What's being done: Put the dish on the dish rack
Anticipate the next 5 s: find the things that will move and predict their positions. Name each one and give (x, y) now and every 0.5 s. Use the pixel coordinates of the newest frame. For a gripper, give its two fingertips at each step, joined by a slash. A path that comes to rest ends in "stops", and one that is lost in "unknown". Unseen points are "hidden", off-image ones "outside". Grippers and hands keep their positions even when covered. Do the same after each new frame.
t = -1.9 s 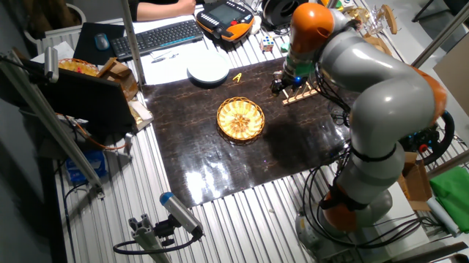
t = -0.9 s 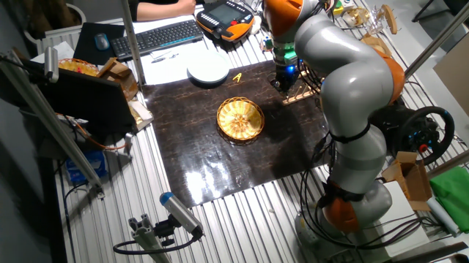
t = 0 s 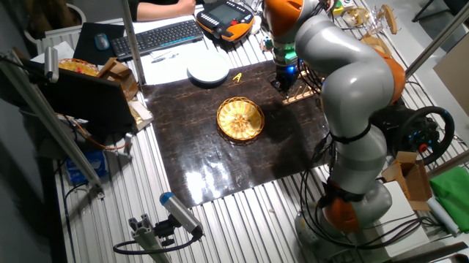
robot gripper: (282, 96)/(278, 85) (282, 96)/(278, 85) (283, 96)/(280, 85) (284, 96)/(281, 85) (271, 92)/(281, 90) (261, 94)/(275, 94) (253, 98)/(268, 97) (249, 104)/(262, 101) (248, 110)/(259, 104) (252, 108)/(256, 106) (258, 102)/(261, 101)

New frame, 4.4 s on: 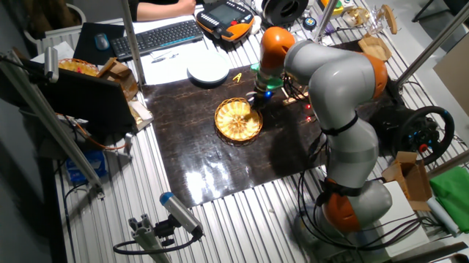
yellow wicker dish: (238, 120) (244, 116) (250, 113) (256, 110) (258, 107) (258, 105) (259, 103) (265, 99) (281, 88) (286, 84) (284, 83)
robot gripper: (251, 110)/(255, 107) (257, 103)/(260, 102) (262, 97)/(265, 96) (267, 93)/(270, 92) (270, 90)/(273, 90) (270, 88)/(273, 89) (269, 86)/(272, 88) (274, 81)/(277, 83) (288, 70)/(290, 72) (294, 67)/(296, 68) (293, 67)/(296, 68)

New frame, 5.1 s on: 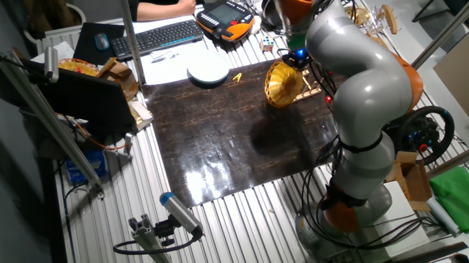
yellow wicker dish: (284, 83) (288, 81) (294, 78) (302, 74) (304, 73) (303, 74) (303, 74) (302, 75) (300, 75) (298, 75) (294, 76)
robot gripper: (292, 66)/(295, 68) (295, 64)/(298, 65) (300, 60)/(303, 62) (307, 57)/(310, 58) (308, 58)/(311, 59) (305, 61)/(308, 61) (304, 61)/(307, 62) (302, 61)/(305, 62) (301, 61)/(304, 62) (298, 62)/(301, 63) (294, 63)/(297, 64)

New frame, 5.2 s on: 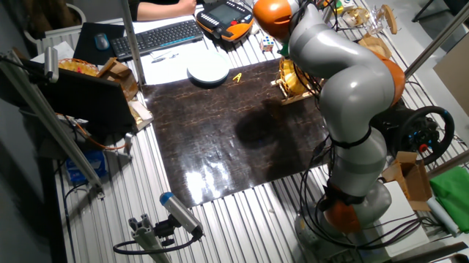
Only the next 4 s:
yellow wicker dish: (293, 77) (292, 77) (292, 77) (292, 77) (292, 77) (289, 78) (284, 80) stops
robot gripper: (293, 64)/(296, 64) (293, 64)/(296, 64) (293, 63)/(295, 64) (292, 63)/(296, 63) (292, 62)/(296, 63) (291, 61)/(299, 62) (290, 59)/(303, 61) (290, 56)/(307, 59) (294, 54)/(310, 58)

